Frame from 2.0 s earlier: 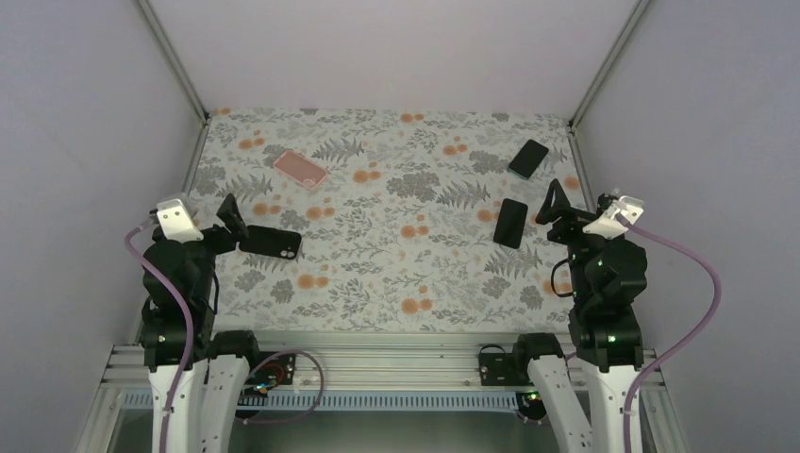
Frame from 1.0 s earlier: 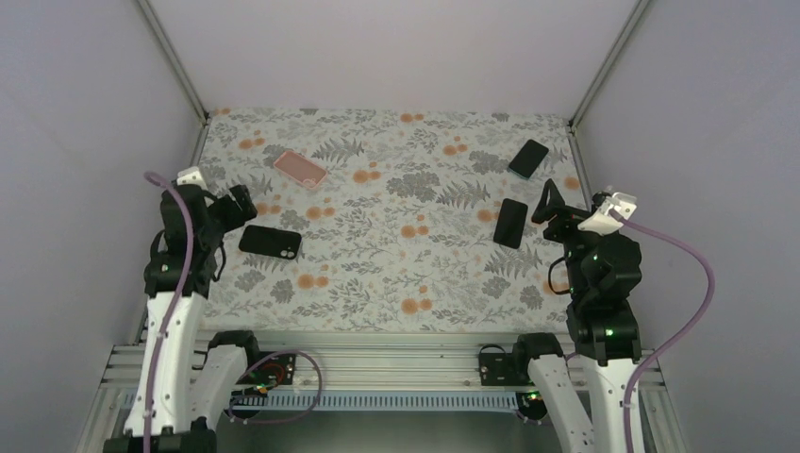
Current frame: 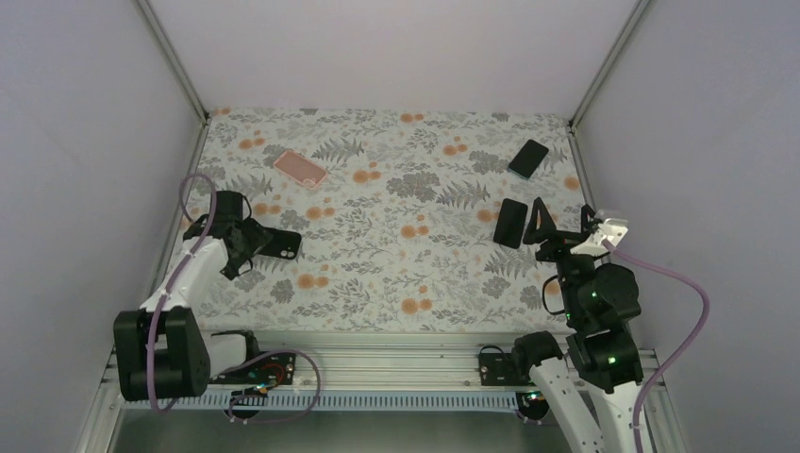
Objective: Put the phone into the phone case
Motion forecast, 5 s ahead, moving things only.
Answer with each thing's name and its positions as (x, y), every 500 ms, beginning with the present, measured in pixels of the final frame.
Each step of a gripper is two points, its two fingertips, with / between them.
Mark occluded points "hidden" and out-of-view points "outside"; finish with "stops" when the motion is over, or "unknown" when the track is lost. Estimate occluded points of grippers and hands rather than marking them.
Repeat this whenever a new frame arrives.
black phone case: (270, 241) (270, 241) (271, 243) (298, 239) (341, 245) (373, 258) (381, 264) stops
robot's left gripper: (235, 264)/(261, 237) (249, 263)/(262, 249) (256, 254)/(259, 251) (277, 243)/(278, 243) (327, 232)/(327, 232) (373, 241)/(373, 242) (381, 245)/(385, 248) (350, 221)/(382, 236) (302, 213)/(342, 216) (275, 225)/(313, 222) (274, 230)/(311, 224)
robot's right gripper: (538, 199)/(584, 206) (538, 200)/(585, 206) (540, 200)/(586, 206) (528, 197)/(574, 200) (482, 202)/(521, 198) (451, 219)/(482, 214) (441, 232)/(469, 226) (424, 240)/(452, 233) (401, 240)/(431, 229) (395, 255)/(414, 244) (397, 246)/(405, 241)

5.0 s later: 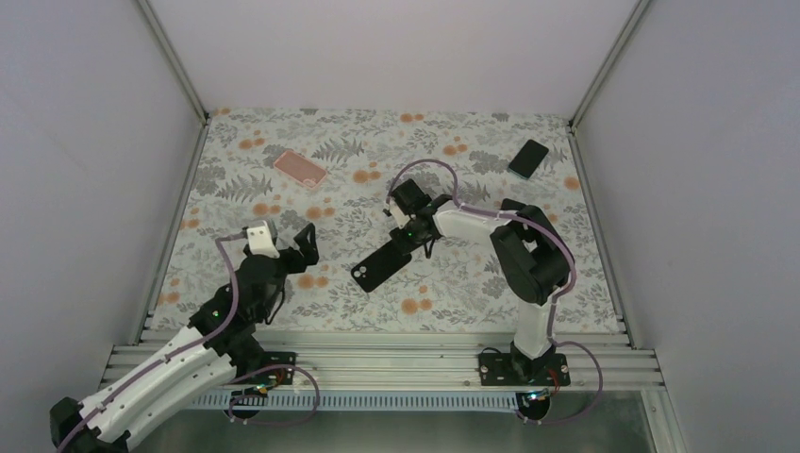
black phone case: (381, 265) (382, 260) (400, 264) stops
black phone: (510, 223) (510, 223) (510, 223) (510, 223) (510, 223) (510, 223) (510, 223) (510, 223) (508, 224) (497, 227) (474, 232)
robot's left gripper: (275, 230)/(312, 225) (291, 234)/(328, 228) (299, 240)/(335, 233) (300, 244)/(335, 236) (298, 244)/(334, 235) (277, 245)/(310, 230) (275, 246)/(308, 231) (277, 247)/(311, 233) (290, 241)/(322, 230) (313, 243)/(344, 238) (337, 249)/(367, 248)
robot's right gripper: (398, 245)/(405, 241) (409, 247)/(410, 246) (428, 264)/(430, 264) (421, 269)/(429, 273) (410, 268)/(439, 276) (464, 215)/(499, 227) (498, 218)/(531, 233) (497, 212)/(529, 226) (498, 216)/(525, 226) (489, 220)/(513, 229) (462, 228)/(484, 238)

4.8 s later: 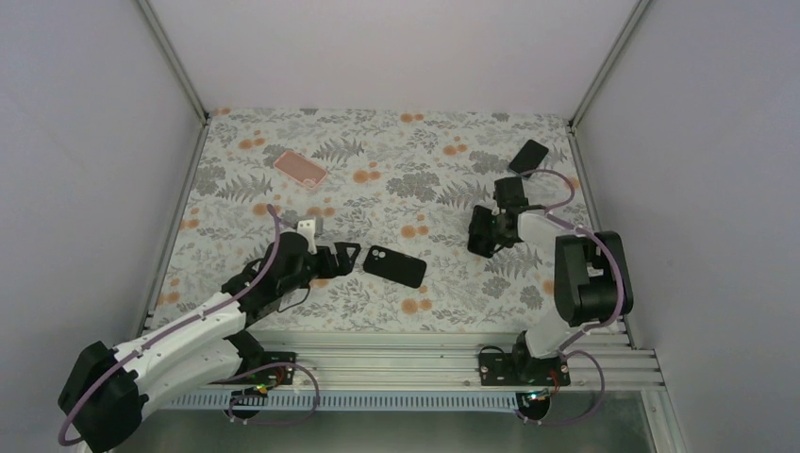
black phone: (482, 231) (456, 233) (442, 222) (435, 228) (430, 233) (423, 236) (394, 229) (372, 219) (377, 226) (392, 239) (399, 246)
robot's left gripper: (329, 248)/(359, 246) (359, 253)/(391, 256) (397, 250)/(430, 257) (411, 245)/(435, 253) (422, 244)/(431, 247) (419, 246)/(423, 247) (385, 238)/(389, 240) (352, 225)/(356, 227) (359, 229)/(362, 231) (372, 241)/(374, 244) (375, 245)/(376, 249)
robot's right gripper: (471, 226)/(494, 235) (447, 227)/(466, 237) (434, 215)/(449, 227) (427, 220)/(440, 232) (424, 227)/(436, 239) (424, 229)/(436, 240) (423, 212)/(445, 213) (425, 207)/(451, 189) (409, 226)/(421, 195) (405, 244)/(404, 217) (403, 244)/(402, 240)

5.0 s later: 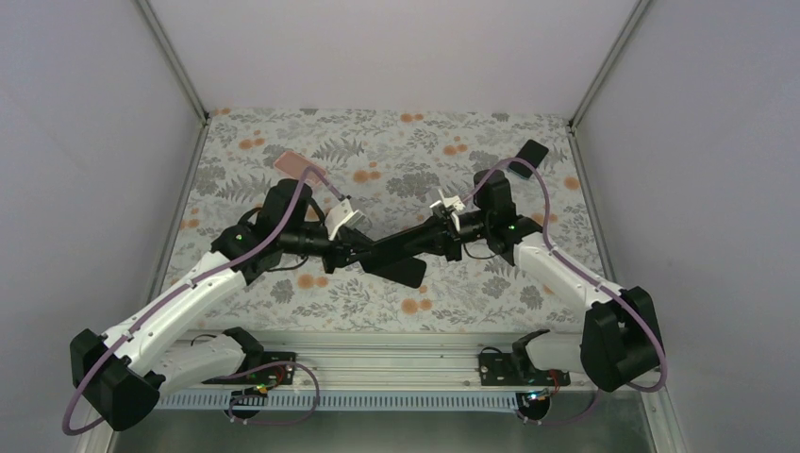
black phone: (400, 247) (400, 242) (399, 246) (401, 248) (403, 250) (398, 256) (395, 259) stops
robot's left gripper: (375, 246)/(377, 249) (366, 227)/(375, 240) (337, 230)/(368, 239) (334, 264)/(363, 261) (357, 273)/(384, 266) (363, 277)/(389, 267) stops
robot's right gripper: (404, 245)/(403, 243) (402, 241)/(402, 239) (405, 245)/(405, 244) (408, 247)/(408, 246) (409, 248)/(409, 247) (402, 255)/(403, 255) (398, 257)/(399, 257) (398, 263)/(402, 263) (397, 261)/(405, 259) stops

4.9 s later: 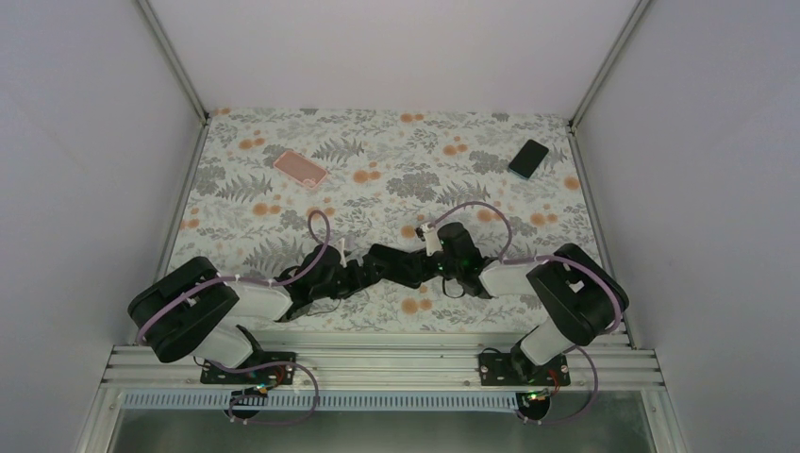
robot's right gripper: (400, 260)/(410, 256) (396, 260)/(411, 253) (399, 248)/(420, 238) (401, 244)/(423, 233) (394, 256)/(412, 246) (388, 275)/(404, 267) (393, 283)/(409, 275) (401, 287)/(417, 279) (396, 284)/(409, 278) (396, 282)/(409, 275) (403, 289)/(418, 281)

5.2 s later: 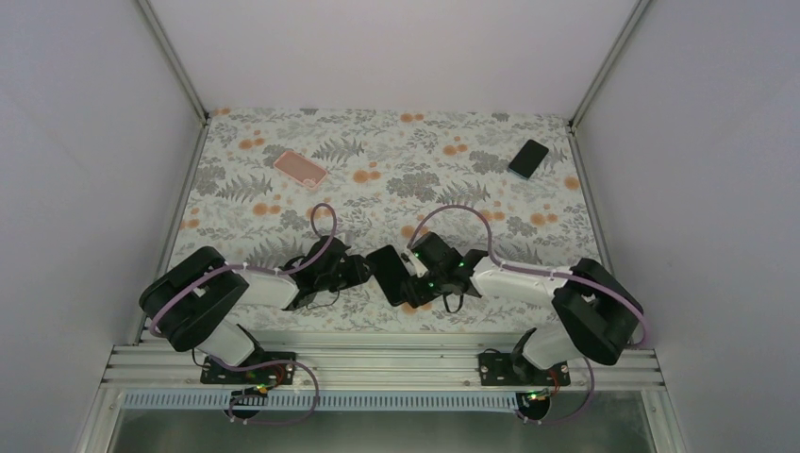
robot's left gripper: (366, 271)/(374, 268) (364, 272)/(372, 269) (363, 271)/(371, 268) (357, 262)/(365, 260) (354, 262)/(362, 260) (357, 267)/(366, 265) (363, 269)/(371, 267) (362, 269)/(370, 267) (356, 282)/(371, 280) (368, 289)/(383, 287) (369, 289)/(384, 287)
robot's right gripper: (401, 296)/(420, 286) (396, 295)/(413, 285) (394, 296)/(411, 285) (397, 290)/(415, 280) (397, 267)/(411, 260) (397, 267)/(400, 266) (391, 265)/(392, 265) (387, 264)/(390, 262) (394, 283)/(401, 279) (401, 294)/(406, 292) (399, 288)/(402, 287)

